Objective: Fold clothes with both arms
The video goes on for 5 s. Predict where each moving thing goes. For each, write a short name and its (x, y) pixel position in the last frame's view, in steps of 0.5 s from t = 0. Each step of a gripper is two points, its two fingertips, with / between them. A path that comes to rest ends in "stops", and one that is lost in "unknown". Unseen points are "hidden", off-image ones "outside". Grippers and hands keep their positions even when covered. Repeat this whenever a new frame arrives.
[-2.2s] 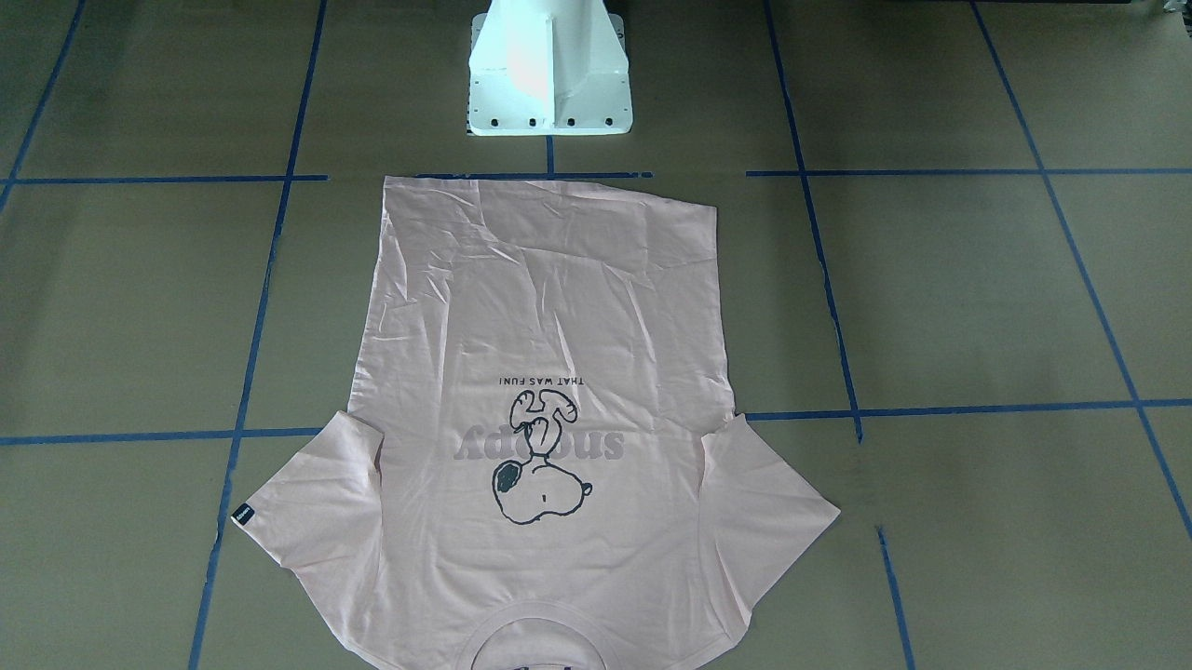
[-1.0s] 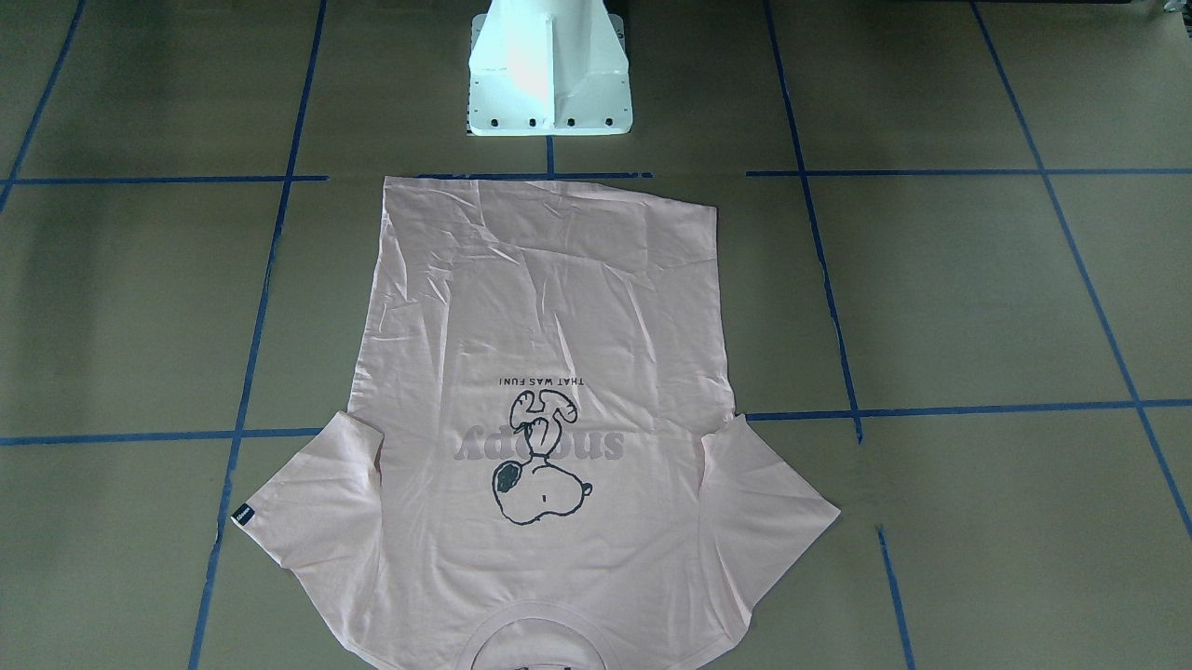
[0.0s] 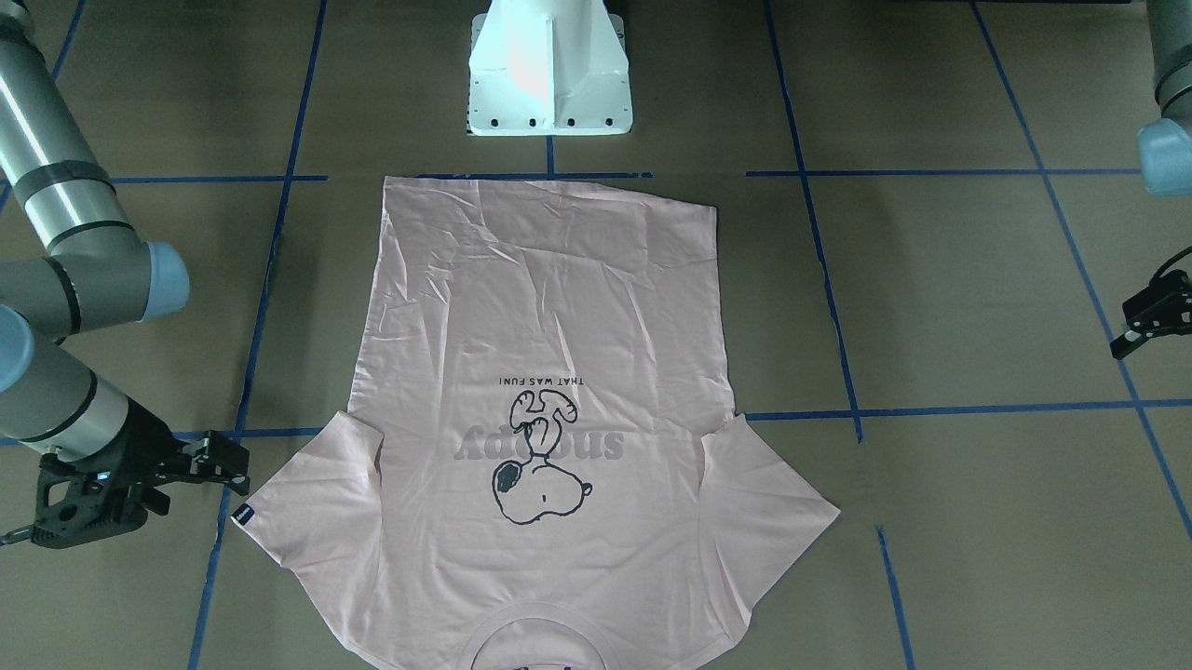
robot's left gripper: outside/(1120, 354) (1190, 391)/(1109, 363) (1190, 391)/(1111, 362) outside/(1111, 362) (1190, 391)/(1111, 362) outside/(1113, 363) outside/(1115, 362) outside/(1115, 362) outside/(1114, 363) outside/(1116, 372) (1050, 434)/(975, 431)
robot's right gripper: (242, 488)/(167, 507) (276, 497)/(204, 514) (281, 504)/(212, 520) (272, 511)/(231, 521) (271, 522)/(270, 522) (368, 490)/(367, 490) (464, 500)/(463, 500) (464, 518)/(463, 519) (484, 526)/(477, 528) (512, 516)/(458, 527) (474, 446)/(398, 450)

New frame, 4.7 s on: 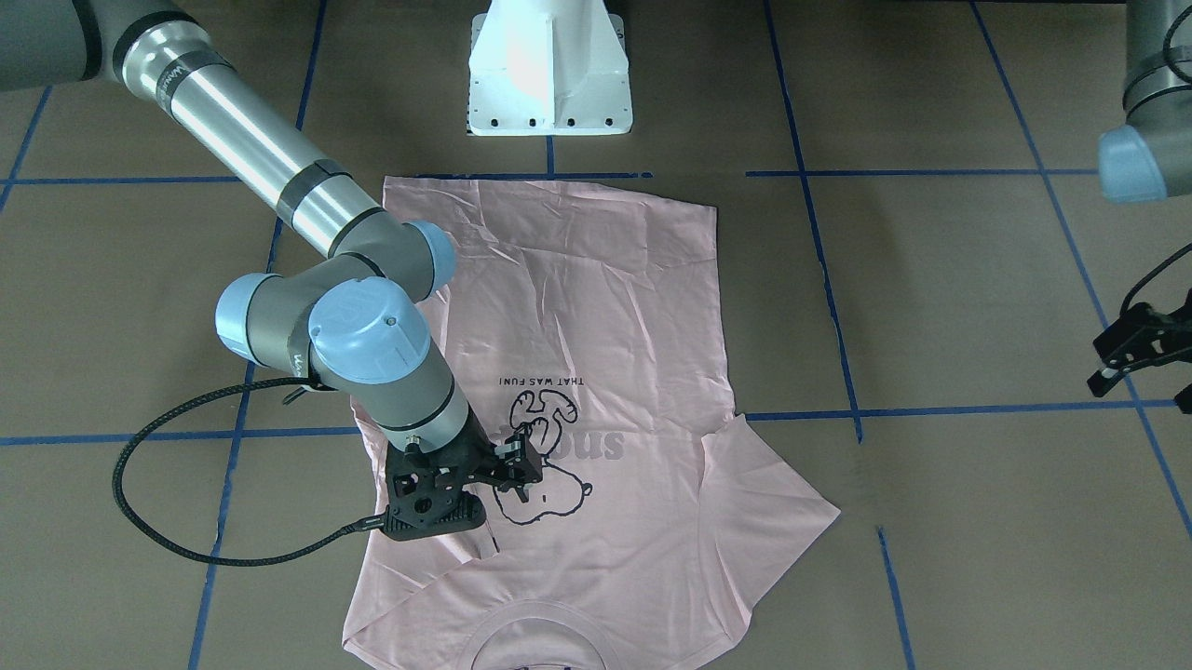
robot's left gripper: (1176, 409)/(1094, 393) (985, 447)/(913, 448) (894, 498)/(825, 502) (867, 506)/(803, 509) (852, 511)/(796, 513) (832, 516)/(802, 516) (794, 518)/(793, 518) (689, 507)/(688, 507) (629, 501)/(621, 502) (638, 484)/(570, 489) (679, 406)/(610, 407)
robot's right gripper: (522, 495)/(450, 508) (426, 425)/(349, 427) (311, 412)/(231, 415) (270, 415)/(188, 420) (258, 418)/(176, 423) (258, 419)/(176, 423) (257, 419)/(176, 423) (252, 419)/(171, 422) (254, 418)/(174, 421) (261, 414)/(181, 418) (268, 344)/(191, 350)

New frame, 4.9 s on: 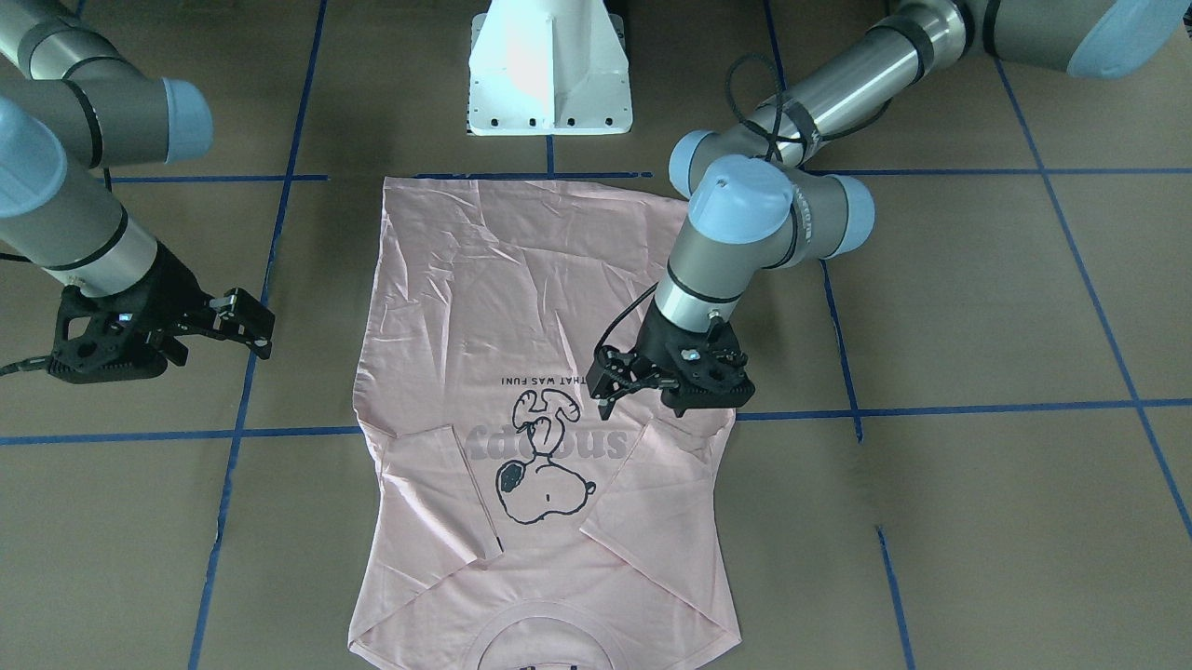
robot's left gripper: (670, 418)/(602, 419) (744, 303)/(676, 299) (768, 259)/(700, 253) (766, 257)/(699, 251) (765, 258)/(697, 253) (764, 258)/(697, 253) (762, 257)/(695, 252) (753, 254)/(687, 248) (731, 232)/(670, 233) (697, 182)/(646, 195) (706, 183)/(655, 196)
robot's right gripper: (267, 355)/(190, 362) (293, 255)/(225, 258) (372, 209)/(313, 212) (401, 188)/(343, 190) (409, 182)/(352, 184) (415, 182)/(359, 184) (404, 186)/(377, 187) (393, 187)/(392, 187) (400, 180)/(399, 180) (407, 176)/(406, 176) (410, 176)/(409, 176)

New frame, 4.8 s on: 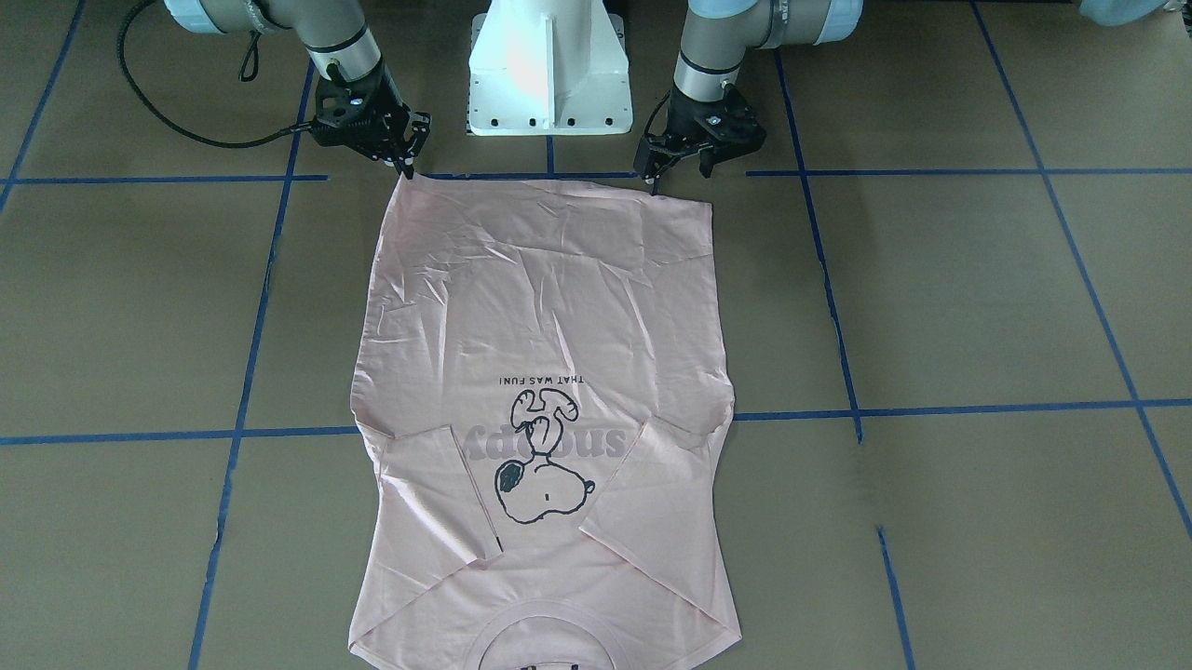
pink Snoopy T-shirt: (546, 435) (546, 435) (546, 435) (546, 435) (546, 435) (546, 435) (546, 435) (546, 432) (546, 429) (546, 421) (547, 397)
robot's left gripper: (701, 179)/(652, 194) (710, 188)/(657, 195) (712, 197)/(657, 198) (722, 203)/(668, 204) (722, 203)/(668, 204) (721, 205)/(668, 206) (719, 207)/(669, 209) (700, 211)/(683, 212) (688, 204)/(686, 204) (679, 167)/(677, 167) (681, 122)/(679, 121)
robot's right gripper: (410, 176)/(409, 176) (410, 176)/(409, 177) (410, 177)/(409, 177) (410, 177)/(409, 177) (410, 177)/(409, 177) (410, 177)/(409, 177) (410, 177)/(409, 177) (411, 175)/(410, 175) (409, 174)/(408, 174) (407, 149)/(406, 149) (385, 94)/(384, 95)

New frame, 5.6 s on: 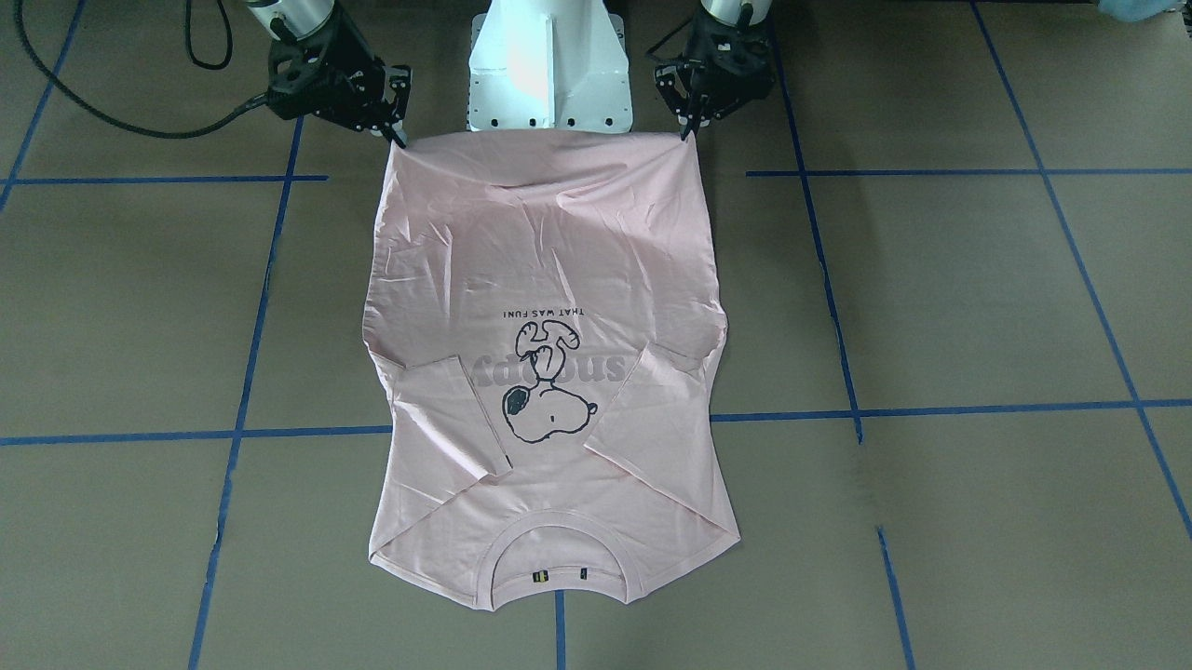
pink Snoopy T-shirt: (548, 367) (550, 395) (552, 423) (555, 452) stops
robot's left gripper: (687, 142)/(685, 142) (714, 252)/(711, 252) (747, 377)/(745, 377) (771, 432)/(768, 433) (763, 454)/(761, 455) (762, 462)/(760, 462) (766, 462)/(753, 464) (795, 458)/(733, 470) (779, 442)/(710, 451) (774, 434)/(705, 443) (773, 432)/(704, 442)
robot's right gripper: (402, 146)/(400, 146) (360, 279)/(358, 280) (350, 381)/(348, 381) (336, 465)/(334, 465) (337, 541)/(335, 541) (344, 551)/(343, 551) (352, 546)/(347, 545) (385, 529)/(318, 527) (384, 404)/(318, 398) (410, 329)/(350, 322) (406, 338)/(345, 331)

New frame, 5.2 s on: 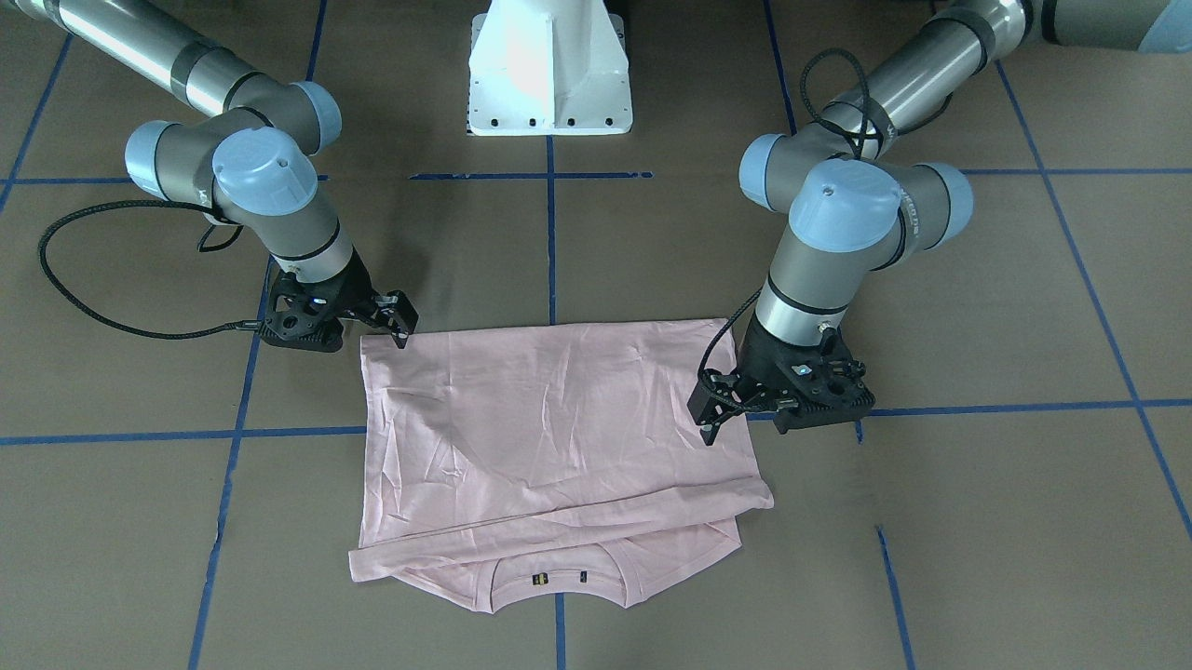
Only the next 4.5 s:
pink Snoopy T-shirt: (553, 456) (553, 456) (548, 449) (482, 355) (441, 283) (434, 255) stops
robot's left gripper: (776, 431)/(708, 441) (781, 430)/(714, 440) (781, 426)/(713, 434) (782, 406)/(713, 412) (780, 391)/(711, 397) (717, 339)/(652, 344) (638, 266)/(585, 277) (639, 263)/(588, 276) (628, 273)/(600, 280) (613, 277)/(612, 278)
robot's right gripper: (403, 342)/(343, 335) (392, 347)/(363, 345) (374, 343)/(373, 343) (354, 230)/(353, 229) (381, 94)/(381, 94) (439, 94)/(401, 94) (452, 114)/(393, 120) (445, 122)/(386, 128) stops

